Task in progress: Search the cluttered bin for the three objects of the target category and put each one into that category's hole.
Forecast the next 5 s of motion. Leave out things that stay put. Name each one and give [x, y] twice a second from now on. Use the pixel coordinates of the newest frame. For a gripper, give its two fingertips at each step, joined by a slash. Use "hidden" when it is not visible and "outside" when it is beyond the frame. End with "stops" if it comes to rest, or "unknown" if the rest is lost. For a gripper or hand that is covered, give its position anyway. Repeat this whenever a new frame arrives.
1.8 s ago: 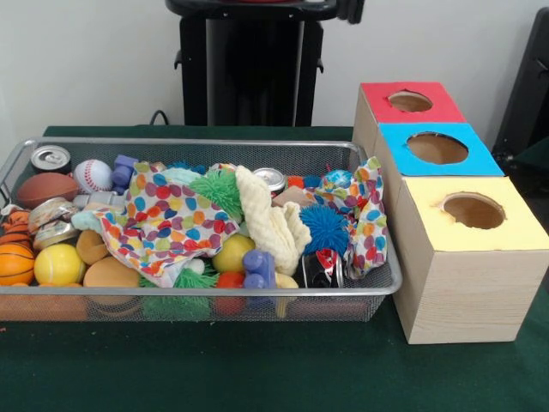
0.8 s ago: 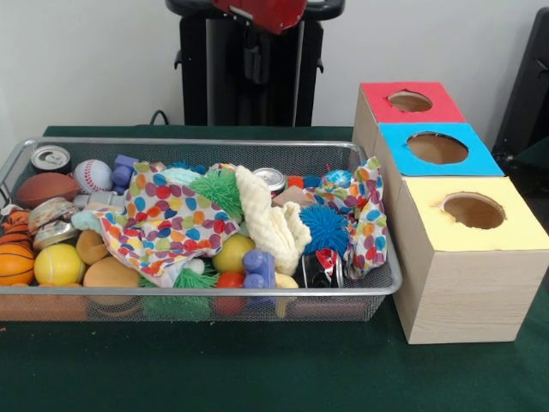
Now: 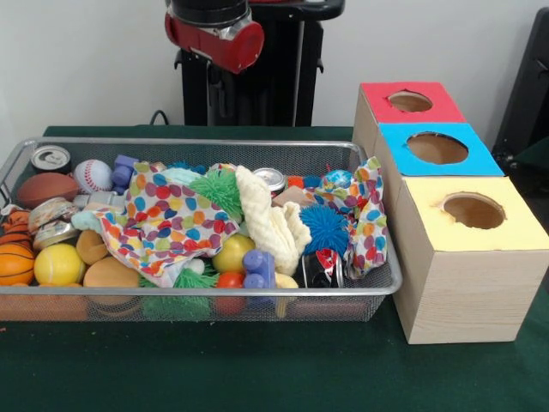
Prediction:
robot gripper: [215, 112]/[226, 117] [217, 142]/[228, 148] [228, 167]/[241, 173] [222, 170]/[235, 176] [199, 173]/[212, 179] [160, 187]/[184, 197] [135, 191]/[175, 210] [152, 200]/[194, 216] [172, 212]/[213, 227] [185, 224]/[224, 237] [187, 233]/[225, 245]

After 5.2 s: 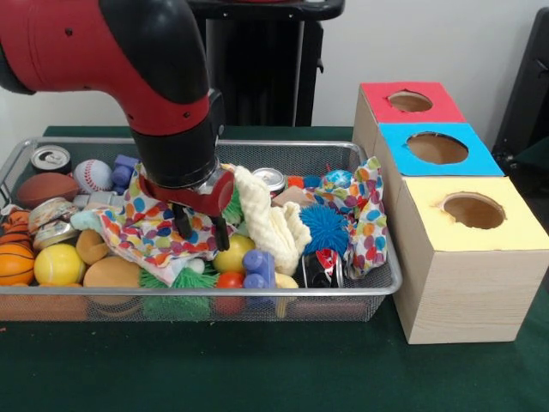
polka-dot paper sheet: [166, 223] [166, 222] [169, 225] [171, 227] [171, 221] [213, 163] [256, 119] [301, 130] [322, 156] [307, 159] [309, 158]
robot gripper: [185, 236]/[223, 248] [185, 237]/[222, 249] [204, 243]/[223, 249] [213, 245]/[225, 249] [214, 231]/[226, 235] [254, 151]/[266, 154] [294, 106]/[306, 109] [332, 113]/[343, 115] [358, 154]/[375, 156] [330, 163]/[369, 167] [327, 156]/[366, 161]

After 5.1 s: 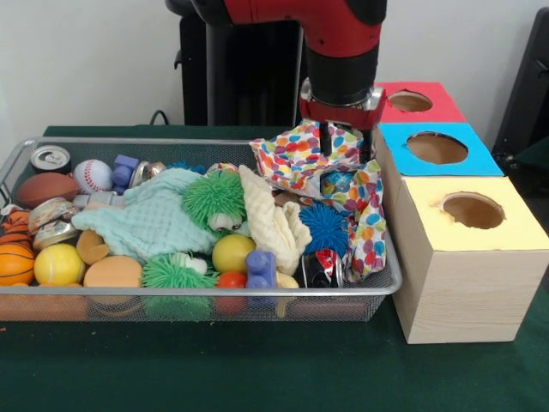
light blue cloth: [154, 216] [154, 216] [154, 216] [154, 216] [154, 216] [154, 216] [154, 216] [155, 219] [155, 220] [156, 220] [178, 206]
green puffer ball with eyes: [217, 202] [217, 202] [217, 202] [217, 202] [217, 202] [217, 202] [217, 202] [217, 202] [217, 202] [217, 202] [251, 194]
robot gripper: [326, 154]/[365, 160] [289, 85]/[328, 96] [245, 105]/[284, 118] [218, 142]/[257, 157] [198, 155]/[236, 170] [161, 165]/[194, 182] [137, 191]/[168, 207] [141, 223]/[168, 237] [154, 230]/[168, 239] [155, 230]/[169, 239] [183, 188]/[196, 198]

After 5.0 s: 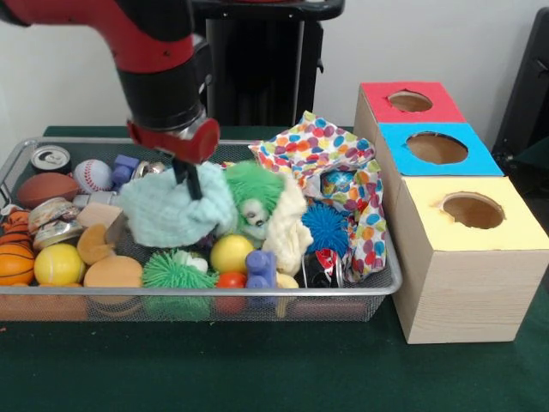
light blue cloth: [178, 206] [262, 167] [304, 170] [340, 175] [345, 170] [335, 175] [320, 176] [224, 212] [218, 216] stops
green puffer ball with eyes: [251, 194] [309, 187] [311, 190] [320, 191] [324, 191] [321, 194] [317, 194] [315, 189] stops
purple spiky ball: [187, 225] hidden [312, 179] [336, 177] [342, 172] [336, 179] [326, 180] [257, 211] [256, 221] stops
robot gripper: [183, 188]/[196, 198] [267, 144]/[282, 154] [310, 141]/[326, 150] [343, 133]/[358, 141] [354, 131]/[369, 138] [340, 134]/[373, 144] [321, 122]/[356, 135] [243, 98]/[276, 113] [163, 120]/[195, 136] [145, 153]/[177, 169] [154, 175]/[187, 190]

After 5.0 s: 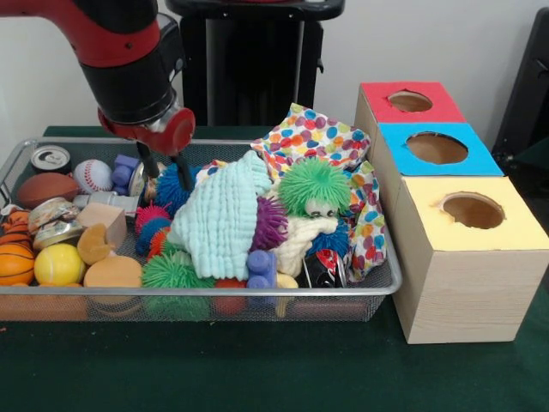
light blue cloth: [219, 216] [219, 216] [219, 216] [227, 216] [233, 215] [236, 215] [256, 207] [300, 191] [331, 200] [332, 217] [328, 219]
green puffer ball with eyes: [178, 286] [178, 286] [178, 286] [181, 288] [185, 286] [186, 282] [196, 265] [234, 215] [283, 173] [292, 167] [256, 162]
green puffer ball with eyes: [315, 189] [315, 189] [315, 189] [315, 189] [315, 189] [315, 189] [320, 188] [337, 193] [350, 202] hidden hidden
cream cloth: [280, 227] [280, 227] [280, 227] [282, 227] [285, 227] [287, 227] [296, 227] [301, 229] [287, 227] [266, 219] [263, 221]
purple spiky ball: [258, 222] [258, 222] [258, 222] [262, 222] [267, 221] [269, 220] [281, 219] [300, 213] [312, 224] [315, 249] [313, 250]
smooth yellow ball: hidden hidden hidden hidden hidden hidden [247, 254] [261, 240] [253, 240] [230, 257] [231, 257]
crumpled polka-dot paper: [226, 197] [226, 197] [226, 197] [226, 197] [226, 197] [227, 197] [228, 198] [225, 202] [222, 203] [220, 200] [215, 203]
purple toy block: [261, 277] [261, 277] [261, 277] [267, 277] [274, 276] [275, 276] [279, 276] [278, 277] [272, 278] stops
robot gripper: [154, 175]/[187, 190] [142, 198]/[177, 213] [130, 226]/[163, 239] [150, 249]/[184, 258] [168, 255]/[196, 261] [185, 252]/[197, 258] [209, 231]/[220, 237] [261, 182]/[272, 187] [309, 145]/[320, 149] [307, 138]/[319, 143] [254, 135]/[264, 140]

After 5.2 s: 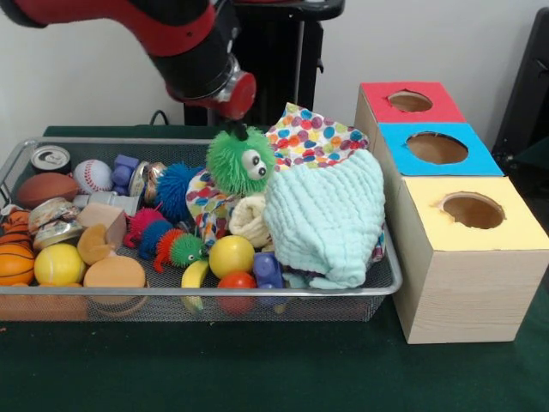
green puffer ball with eyes: [241, 161] [194, 183] [172, 207] [133, 197] [85, 170] [63, 128] [74, 98] [92, 94] [107, 132] [127, 193] [142, 223]
crumpled polka-dot paper: [214, 204] [203, 212] [201, 215] [200, 212] stops
robot gripper: [232, 133]/[243, 138] [170, 174]/[179, 181] [146, 203]/[155, 211] [127, 174]/[136, 180] [95, 131]/[106, 136] [72, 88]/[83, 92] [78, 60]/[89, 63] [92, 56]/[103, 60] [95, 58]/[117, 63] [92, 58]/[127, 64] [93, 58]/[128, 64]

